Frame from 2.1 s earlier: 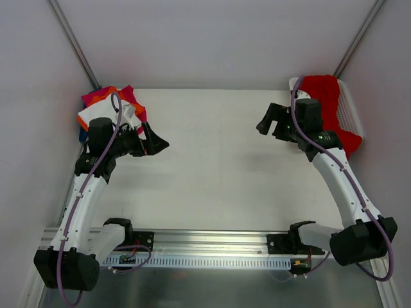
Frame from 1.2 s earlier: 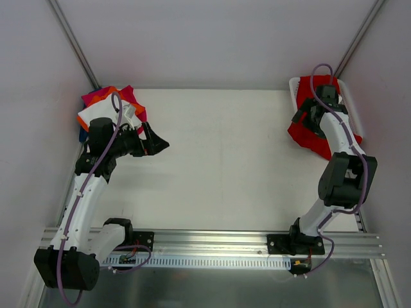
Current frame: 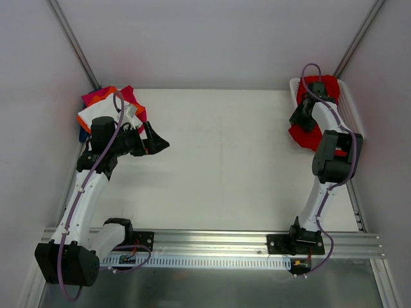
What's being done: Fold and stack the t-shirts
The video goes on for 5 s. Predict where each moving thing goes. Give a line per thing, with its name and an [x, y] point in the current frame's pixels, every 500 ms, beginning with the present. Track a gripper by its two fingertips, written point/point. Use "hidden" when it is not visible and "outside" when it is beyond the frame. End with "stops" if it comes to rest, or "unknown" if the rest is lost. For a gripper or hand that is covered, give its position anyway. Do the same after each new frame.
red t-shirt: [322, 119] [316, 124] [313, 126] [312, 126] [311, 125] [311, 125] [305, 124] [263, 118] [222, 150] stops
white plastic basket: [327, 112] [319, 113] [317, 116] [315, 116] stops
robot's left gripper: [152, 145]/[168, 143] [151, 144]/[168, 143] [151, 144]/[168, 143] [151, 144]/[168, 143] [151, 144]/[168, 143] [151, 144]/[168, 143] [151, 144]/[168, 143] [150, 144]/[167, 142] [144, 154]/[163, 151] [143, 147]/[162, 144] [149, 140]/[166, 139]
robot's right gripper: [294, 125]/[303, 131] [290, 114]/[306, 121] [293, 116]/[303, 121] [281, 117]/[291, 121] [282, 119]/[288, 121] [285, 119]/[285, 119] [299, 100]/[299, 100] [207, 88]/[207, 88] [155, 167]/[155, 167] [167, 172]/[187, 161] [240, 126]/[261, 128]

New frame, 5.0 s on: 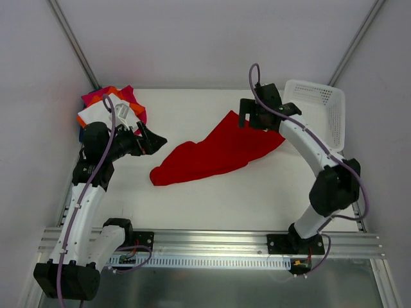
red t-shirt: [220, 151] [220, 151] [220, 151] [219, 151] [218, 151] [218, 151] [218, 151] [219, 151] [219, 151] [220, 145] [224, 127]
robot's right gripper: [239, 126]/[261, 127] [230, 117]/[247, 121] [227, 118]/[243, 124] [229, 106]/[244, 113] [213, 110]/[227, 115] [212, 113]/[225, 118] [222, 114]/[239, 119] [227, 118]/[241, 122] [234, 122]/[234, 122] [239, 119]/[239, 119] [251, 79]/[251, 79]

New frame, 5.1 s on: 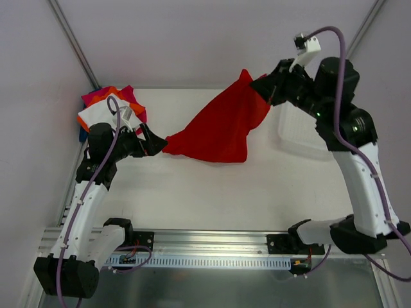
red t-shirt: [224, 125] [229, 156] [232, 161] [233, 163] [233, 164] [233, 165] [233, 165] [235, 163] [218, 150] [214, 205] [224, 207]
robot's left gripper: [150, 142]/[167, 141] [161, 151]/[176, 146] [181, 178]/[197, 173] [181, 181]/[198, 178] [184, 177]/[201, 174] [185, 174]/[199, 171] [192, 172]/[194, 172] [192, 159]/[192, 159] [168, 137]/[168, 138] [123, 184]/[123, 186] [189, 126]/[190, 126]
robot's right gripper: [253, 82]/[253, 82] [260, 113]/[260, 113] [267, 122]/[267, 122] [267, 124]/[267, 124] [266, 125]/[266, 125] [262, 125]/[262, 125] [261, 126]/[261, 126] [263, 125]/[263, 125] [283, 131]/[283, 131] [327, 180]/[327, 180] [277, 129]/[277, 129]

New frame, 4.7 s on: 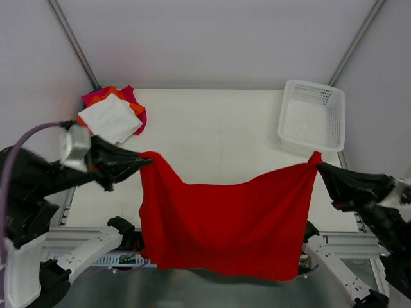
red t-shirt: [228, 221] [220, 197] [217, 178] [212, 161] [208, 153] [207, 151] [207, 151] [207, 151] [208, 152] [209, 152] [213, 153]
robot's left gripper: [153, 155]/[154, 156] [196, 131]/[197, 131] [185, 118]/[185, 118] [166, 106]/[166, 106] [152, 105]/[154, 105] [146, 87]/[165, 92] [155, 116]/[176, 118] [172, 155]/[192, 157] [173, 160]/[193, 162] [169, 165]/[190, 166] [168, 166]/[189, 167]
robot's right gripper: [319, 160]/[319, 160] [267, 134]/[267, 134] [266, 124]/[266, 124] [267, 114]/[267, 114] [265, 112]/[265, 112] [264, 113]/[283, 111] [256, 122]/[279, 122] [265, 161]/[265, 161] [255, 170]/[255, 170] [258, 171]/[258, 171] [274, 172]/[274, 172]

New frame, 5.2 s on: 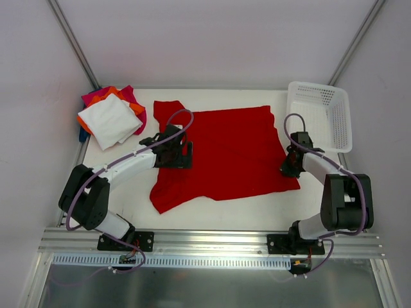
red t-shirt: [217, 154] [225, 155] [225, 155] [225, 155] [225, 155] [225, 155] [225, 155] [223, 155] [217, 153] stops
robot's left gripper: [168, 165]/[189, 167] [166, 162]/[188, 163] [168, 158]/[189, 158] [151, 151]/[170, 145] [159, 153]/[174, 148] [164, 150]/[173, 147] [169, 149]/[170, 149] [159, 139]/[159, 139] [147, 134]/[147, 134] [127, 139]/[148, 131] [151, 178]/[170, 170]
robot's right gripper: [284, 174]/[284, 174] [279, 156]/[299, 168] [263, 150]/[284, 159] [262, 154]/[283, 162] [261, 157]/[283, 164] [262, 159]/[283, 165] [261, 160]/[283, 166] [261, 160]/[283, 166] [260, 163]/[282, 168] [257, 165]/[279, 169] [239, 168]/[261, 169]

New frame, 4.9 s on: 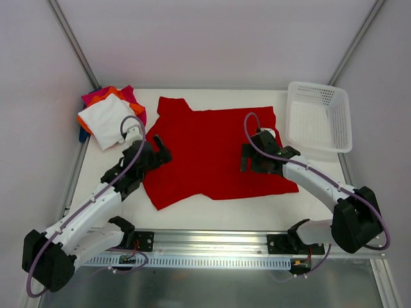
red t-shirt: [214, 153] [214, 153] [214, 153] [214, 153] [214, 153] [214, 153] [215, 151] [216, 147] [218, 144] stops
robot's left gripper: [149, 159]/[169, 151] [159, 206]/[177, 197] [154, 215]/[174, 205] [148, 214]/[165, 205] [159, 208]/[162, 206] [163, 198]/[163, 198] [160, 177]/[161, 176] [172, 151]/[172, 151] [170, 137]/[188, 131] [161, 132]/[181, 125] [167, 153]/[185, 147]
robot's right gripper: [244, 168]/[265, 169] [239, 170]/[261, 171] [243, 173]/[265, 175] [243, 174]/[265, 176] [243, 177]/[265, 178] [242, 178]/[264, 179] [239, 177]/[261, 177] [237, 176]/[258, 175] stops

